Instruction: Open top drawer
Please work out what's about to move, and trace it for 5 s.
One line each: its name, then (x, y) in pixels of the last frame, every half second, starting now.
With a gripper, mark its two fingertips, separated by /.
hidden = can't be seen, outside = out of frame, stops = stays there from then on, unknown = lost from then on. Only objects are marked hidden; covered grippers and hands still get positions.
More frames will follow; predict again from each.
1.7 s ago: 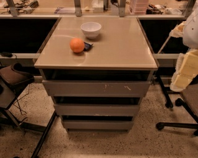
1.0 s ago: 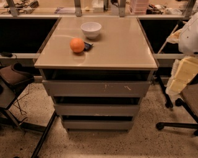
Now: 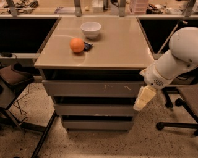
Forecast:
robot gripper: (136, 109)/(140, 73) (131, 108)/(138, 71) (126, 107)/(135, 69) (123, 106)/(134, 68) (123, 106)/(135, 69) (118, 110)/(129, 74) (114, 106)/(125, 74) (112, 102)/(124, 73) (110, 100)/(122, 75) (111, 98)/(120, 76) (113, 96)/(120, 79)

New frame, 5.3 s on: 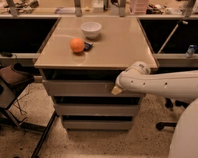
gray top drawer: (97, 84) (96, 85) (96, 87) (96, 88) (96, 89) (96, 89) (96, 90) (95, 91) stops
robot gripper: (114, 94)/(118, 82) (114, 95)/(119, 83) (114, 99)/(119, 87) (114, 100)/(119, 88) (114, 102)/(119, 89) (114, 103)/(119, 91) (114, 105)/(119, 92) (114, 107)/(119, 95) (114, 109)/(119, 96) stops

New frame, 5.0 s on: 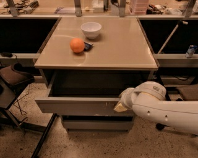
gray top drawer: (96, 93) (96, 94) (96, 94) (96, 94) (96, 95) (96, 96) (96, 97) (95, 97) (95, 98) stops
robot gripper: (115, 110)/(120, 97) (115, 112)/(120, 98) (115, 112)/(120, 99) (115, 113)/(120, 100) (116, 115)/(120, 102) (116, 116)/(121, 102) (117, 118)/(122, 104) (117, 120)/(122, 106) (117, 121)/(122, 107) (117, 123)/(122, 109) (118, 124)/(122, 110)

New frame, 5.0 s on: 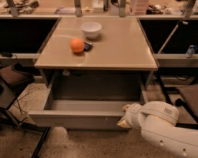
gray top drawer: (95, 99) (95, 100) (95, 101) (95, 101) (95, 102) (95, 102) (95, 102) (95, 103) (95, 103) stops
robot gripper: (118, 124)/(122, 110) (118, 126)/(123, 111) (118, 127)/(123, 112) (118, 128)/(123, 114) (119, 130)/(123, 115) (119, 130)/(123, 115) (119, 130)/(123, 115) (119, 132)/(123, 117) (119, 133)/(123, 118) (119, 134)/(124, 118) (119, 135)/(124, 120)

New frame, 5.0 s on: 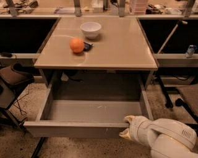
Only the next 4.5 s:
robot gripper: (119, 135)/(124, 120) (119, 135)/(124, 120) (119, 136)/(124, 121) (120, 137)/(125, 122) (120, 137)/(125, 123) (120, 139)/(125, 125) (121, 141)/(126, 128) (120, 140)/(127, 127) (121, 139)/(129, 123) (121, 138)/(130, 120)

